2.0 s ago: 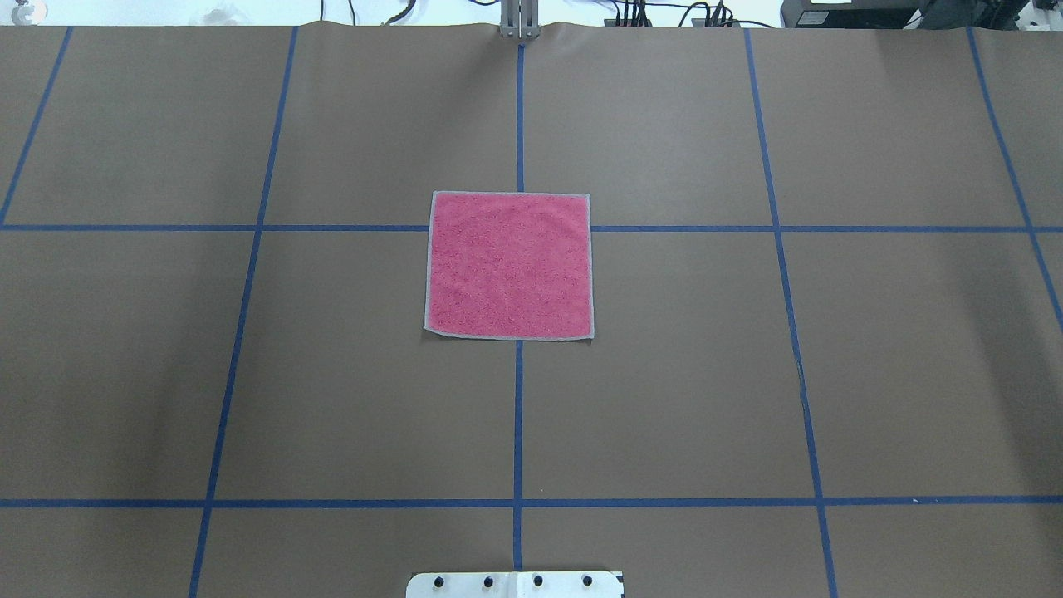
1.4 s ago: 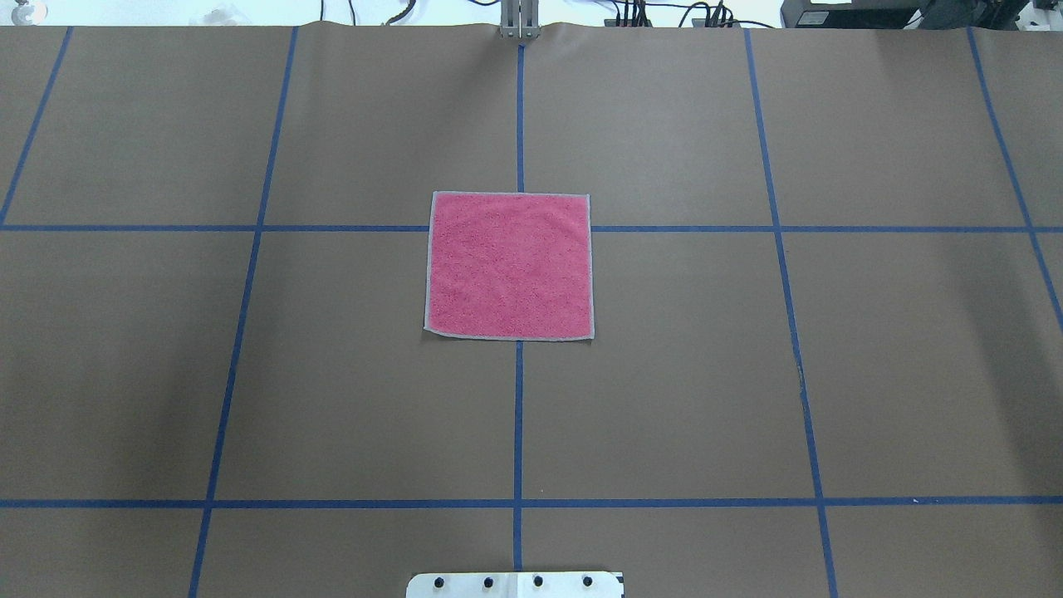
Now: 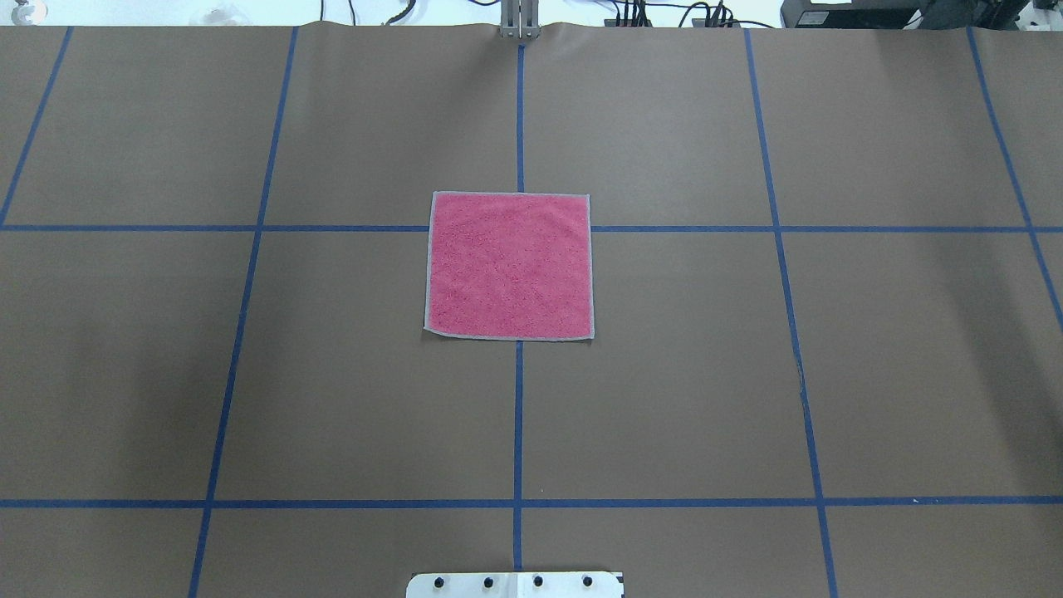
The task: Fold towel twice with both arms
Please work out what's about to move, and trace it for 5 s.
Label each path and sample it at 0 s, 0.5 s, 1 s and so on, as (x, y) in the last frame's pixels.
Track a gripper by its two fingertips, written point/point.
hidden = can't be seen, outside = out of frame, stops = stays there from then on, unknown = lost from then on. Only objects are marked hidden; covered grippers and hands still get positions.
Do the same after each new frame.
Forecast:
robot's left gripper: outside outside outside/(8, 117) (97, 138)/(150, 135) (239, 189)/(294, 172) (348, 269)/(402, 246) (402, 319)/(455, 291) (428, 326)/(472, 301) (432, 327)/(464, 308) (425, 331)/(457, 314) (421, 337)/(453, 320)
robot's right gripper: outside outside (1029, 178)/outside (908, 175)/(969, 185) (797, 179)/(855, 199) (721, 212)/(777, 240) (671, 249)/(725, 281) (661, 255)/(716, 287) stops

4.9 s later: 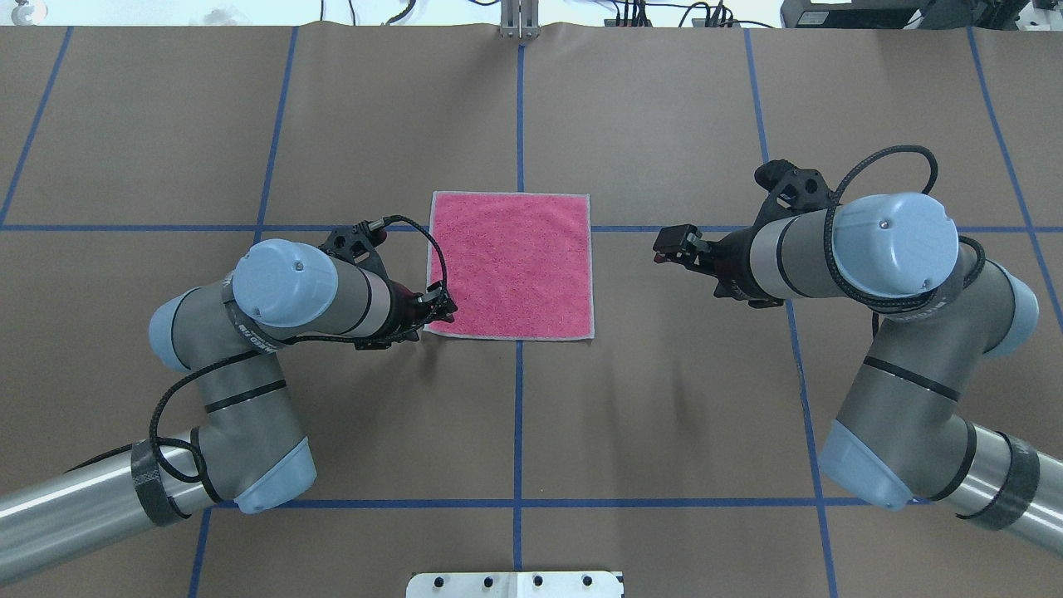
robot's right gripper: (660, 256)/(715, 287) (660, 256)/(715, 287) (660, 256)/(715, 287) (660, 256)/(715, 287) (660, 256)/(715, 287) (653, 266)/(708, 296) (612, 287)/(665, 319) (579, 296)/(624, 324) (576, 311)/(613, 333) (581, 318)/(611, 336) (581, 321)/(609, 338)

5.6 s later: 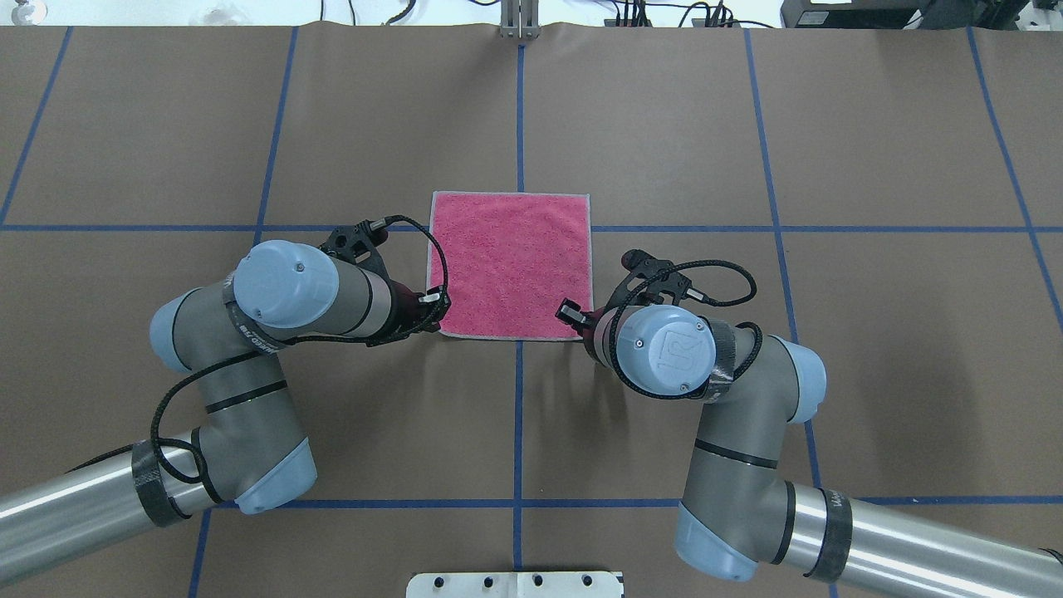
pink and grey towel: (510, 266) (510, 266) (510, 266) (510, 266) (512, 269) (516, 276) (519, 270) (521, 262) (523, 254) stops
robot's left gripper: (439, 327)/(439, 327) (439, 327)/(439, 327) (439, 327)/(439, 327) (439, 327)/(439, 327) (441, 326)/(441, 326) (443, 327)/(444, 327) (429, 317)/(429, 317) (426, 283)/(426, 283) (446, 257)/(446, 257) (449, 233)/(449, 232) (445, 227)/(445, 227)
robot's right gripper: (577, 321)/(604, 337) (576, 323)/(602, 339) (577, 326)/(589, 334) (579, 328)/(587, 332) (584, 326)/(584, 326) (589, 320)/(589, 320) (593, 310)/(594, 311) (604, 290)/(604, 290) (614, 269)/(614, 269) (614, 242)/(614, 242) (608, 223)/(608, 223)

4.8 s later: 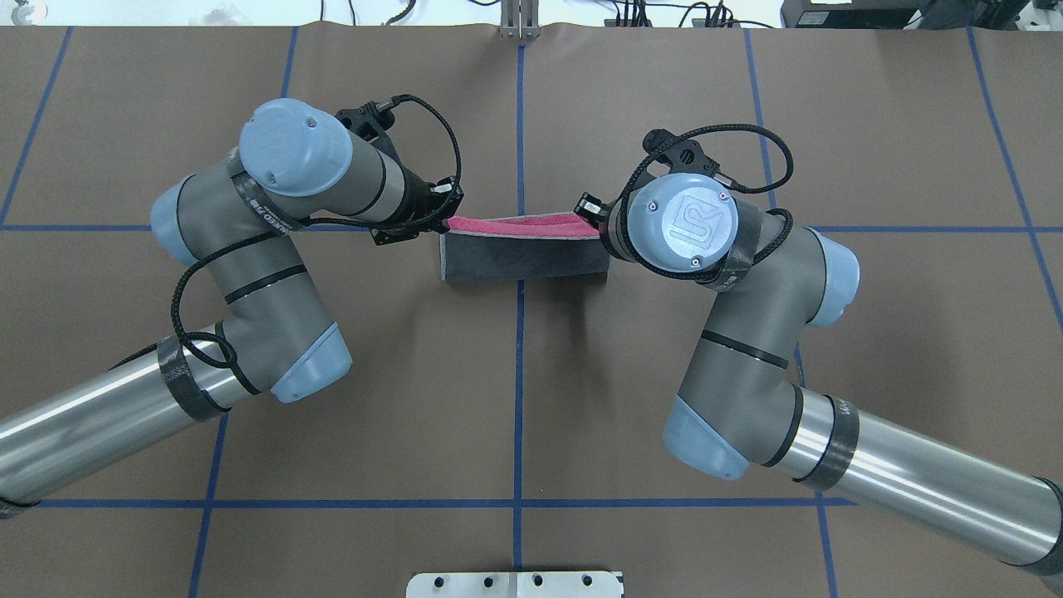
robot's left gripper: (448, 228)/(448, 227) (441, 228)/(441, 228) (446, 225)/(446, 225) (447, 225)/(447, 225) (442, 221)/(444, 220) (414, 209)/(446, 191) (419, 206)/(459, 185) (414, 230)/(466, 205) (420, 257)/(468, 236) (436, 261)/(471, 246) (443, 258)/(471, 246)
robot's right gripper: (611, 231)/(611, 232) (606, 217)/(606, 218) (601, 215)/(601, 215) (596, 212)/(597, 212) (597, 203)/(599, 204) (589, 169)/(622, 190) (592, 151)/(644, 178) (628, 143)/(686, 159) (688, 134)/(748, 139) (702, 135)/(762, 136) (703, 135)/(763, 136)

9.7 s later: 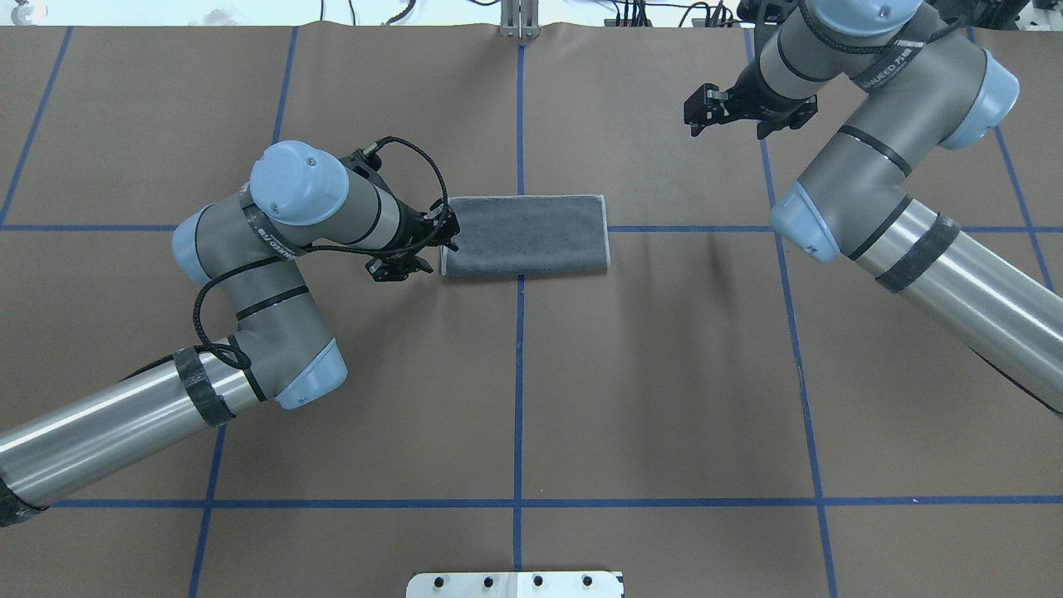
robot's left gripper: (434, 269)/(458, 249) (438, 274)/(462, 252) (443, 284)/(467, 262) (446, 284)/(467, 265) (450, 280)/(464, 267) (450, 279)/(464, 267) (450, 278)/(465, 264) (445, 279)/(462, 264) (444, 280)/(462, 263) (450, 276)/(458, 269) (459, 270)/(459, 270)

